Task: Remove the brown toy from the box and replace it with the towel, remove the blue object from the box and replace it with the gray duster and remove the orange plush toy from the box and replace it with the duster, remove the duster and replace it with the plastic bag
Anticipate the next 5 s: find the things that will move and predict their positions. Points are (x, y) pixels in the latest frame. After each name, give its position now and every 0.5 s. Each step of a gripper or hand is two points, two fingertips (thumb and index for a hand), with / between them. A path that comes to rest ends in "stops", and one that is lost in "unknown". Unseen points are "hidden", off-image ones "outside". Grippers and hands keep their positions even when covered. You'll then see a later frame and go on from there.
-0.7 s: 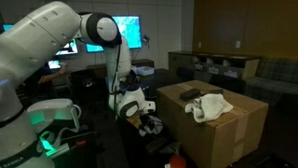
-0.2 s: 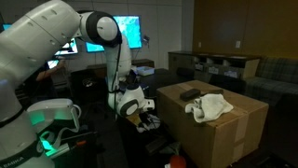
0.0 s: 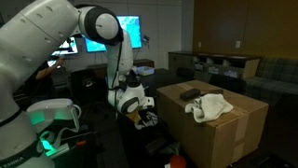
white plastic bag: (146, 120) (143, 113) (142, 101) (146, 90) (153, 81) (163, 78) (169, 80) (174, 84) (177, 85) (180, 86) (181, 86)
human hand: (61, 58)/(64, 58) (57, 52)/(60, 53) (55, 42)/(58, 43) (59, 38)/(63, 39) (69, 41)/(73, 42) (74, 43)/(78, 44) (75, 44)/(79, 45) (75, 45)/(78, 45) (73, 43)/(77, 44) (66, 38)/(69, 39) (52, 27)/(56, 28)
gripper: (145, 122)/(144, 122) (141, 115)/(141, 114) (140, 103)/(140, 103) (144, 91)/(143, 91) (152, 82)/(151, 82) (161, 78)/(161, 78) (168, 83)/(167, 83) (172, 87)/(172, 87) (176, 87)/(175, 87) (180, 84)/(172, 84) (175, 75)/(163, 74)

